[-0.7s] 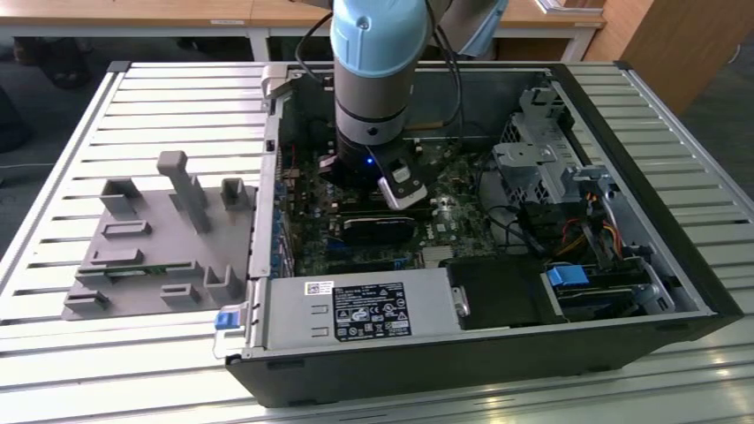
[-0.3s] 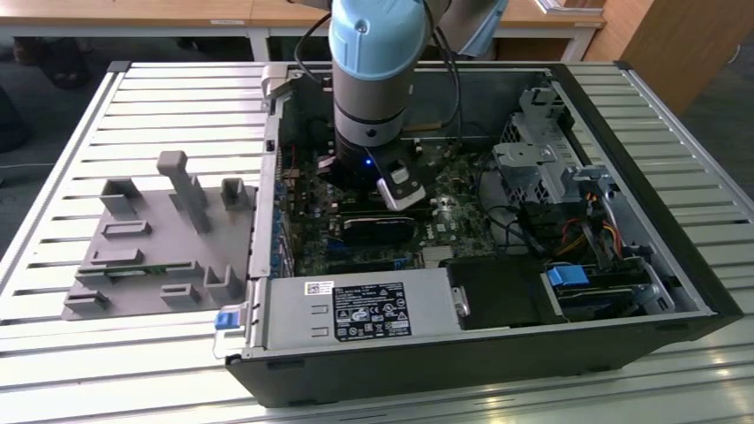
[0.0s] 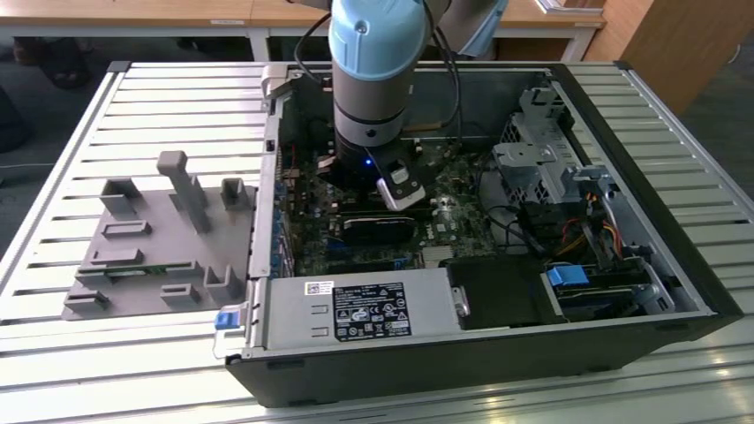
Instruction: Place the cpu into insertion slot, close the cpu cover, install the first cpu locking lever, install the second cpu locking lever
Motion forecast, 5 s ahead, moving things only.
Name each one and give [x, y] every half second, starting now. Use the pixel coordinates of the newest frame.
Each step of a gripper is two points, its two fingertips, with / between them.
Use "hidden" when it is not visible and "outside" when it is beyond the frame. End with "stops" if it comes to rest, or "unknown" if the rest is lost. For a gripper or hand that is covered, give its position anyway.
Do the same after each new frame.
gripper: [362, 204]/[362, 204] [362, 203]/[362, 203] [362, 199]/[362, 199] [362, 197]/[362, 197] [362, 197]/[362, 197] [362, 196]/[362, 196] [362, 194]/[362, 194] [362, 192]/[362, 192] [362, 190]/[362, 190] stops

